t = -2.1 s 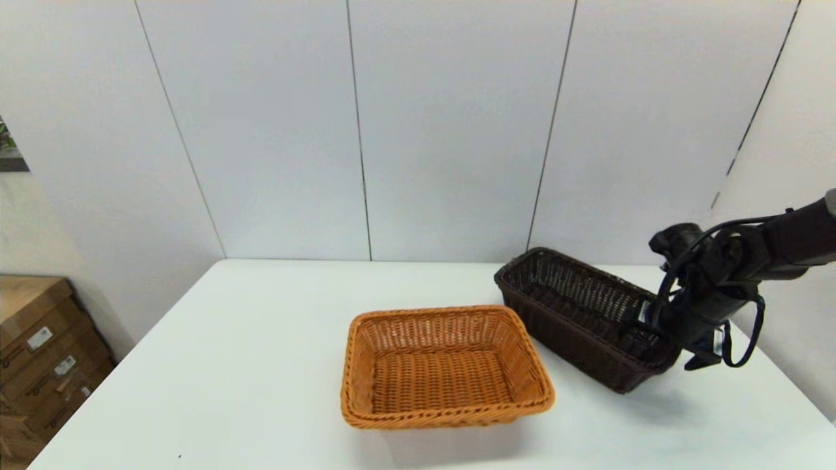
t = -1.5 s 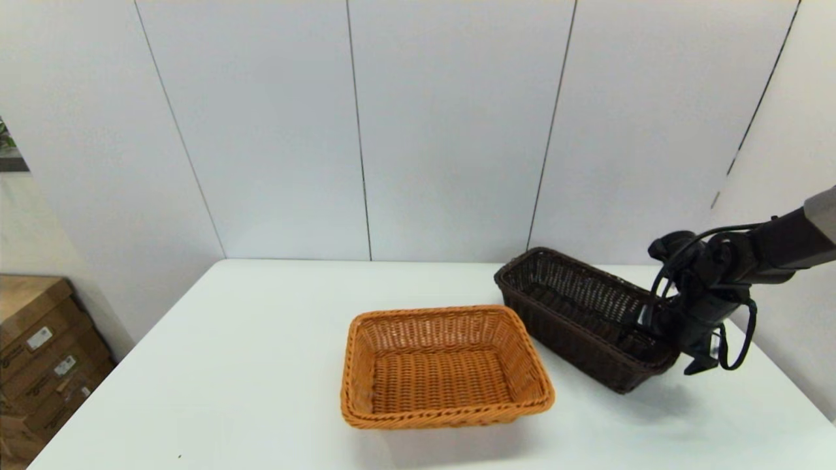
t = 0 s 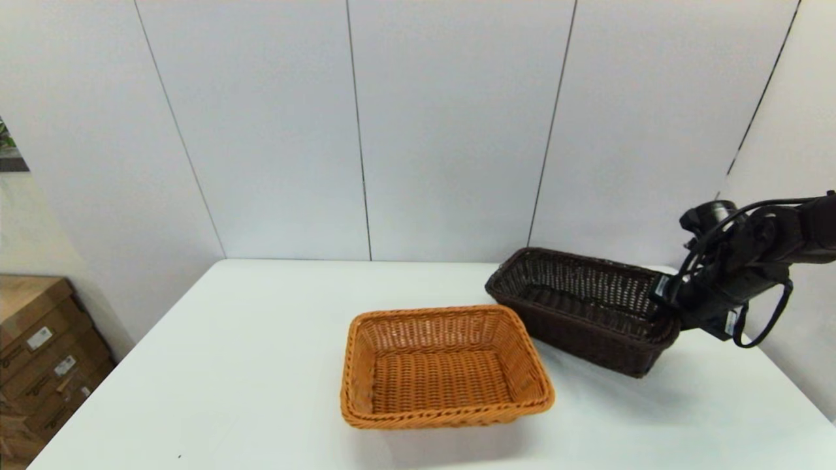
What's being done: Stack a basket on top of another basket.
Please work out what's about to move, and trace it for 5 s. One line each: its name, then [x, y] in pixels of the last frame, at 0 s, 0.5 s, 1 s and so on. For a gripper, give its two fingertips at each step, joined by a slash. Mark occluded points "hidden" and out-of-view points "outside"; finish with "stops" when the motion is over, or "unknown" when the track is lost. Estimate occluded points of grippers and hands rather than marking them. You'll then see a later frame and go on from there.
dark brown wicker basket: [583, 311] [593, 288] [596, 264] [546, 289] [496, 314] [449, 337] [445, 342] [435, 334] [429, 336] [427, 344] [432, 337]
robot's right gripper: [648, 318]/[659, 324] [657, 299]/[666, 307] [656, 281]/[664, 290] [621, 274]/[628, 283] [560, 293]/[568, 301] [531, 321]/[540, 325] [525, 320]/[534, 324] [506, 308]/[514, 312] [493, 310]/[501, 314] [492, 317]/[501, 320] [496, 310]/[505, 313]

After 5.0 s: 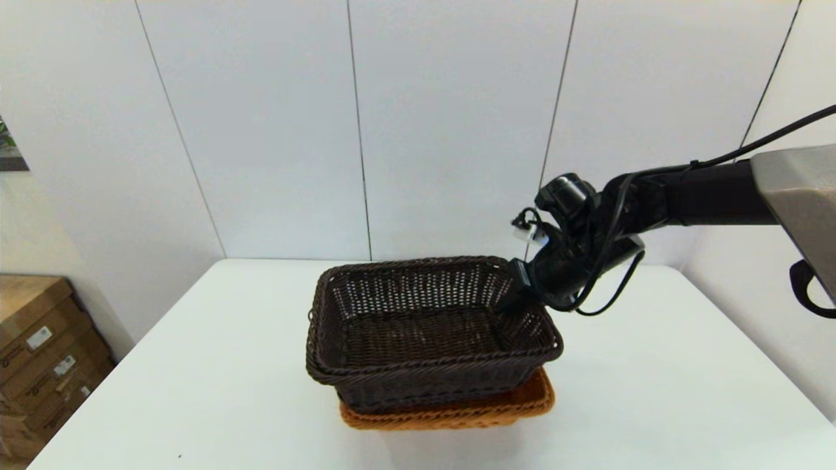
robot's right gripper: [496, 310]/[505, 313] [502, 306]/[511, 309] [505, 309]/[514, 312] [506, 314]/[514, 317] [506, 319]/[515, 322] [507, 322]/[515, 325] [506, 321]/[514, 324] [504, 319]/[512, 322] [505, 322]/[514, 325] [507, 325]/[515, 328] [507, 329]/[515, 332]

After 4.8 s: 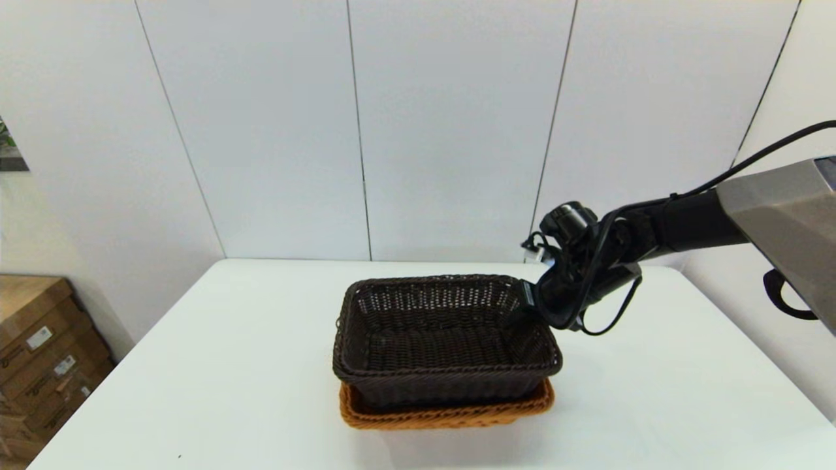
dark brown wicker basket: [445, 343] [447, 345] [453, 344] [460, 344] stops
orange wicker basket: [444, 369] [445, 368] [452, 366] [459, 363] stops
robot's right gripper: [506, 327]/[515, 331] [507, 329]/[515, 332] [500, 324]/[522, 332] [498, 319]/[533, 332] [494, 319]/[534, 334] [493, 316]/[535, 333] [493, 314]/[536, 331] [496, 306]/[539, 324] [510, 298]/[554, 317] [538, 273]/[580, 296] [576, 276]/[621, 295]

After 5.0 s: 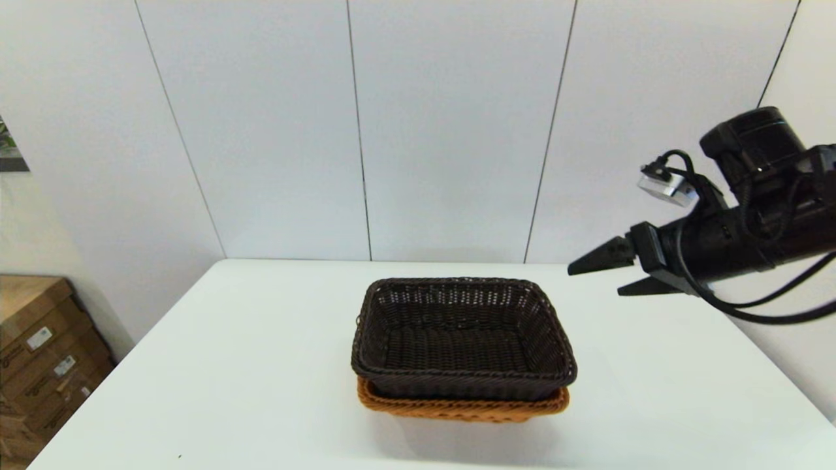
robot's right gripper: [576, 276]/[621, 295] [666, 372]/[719, 376] outside/[819, 468] outside outside outside outside outside outside stops

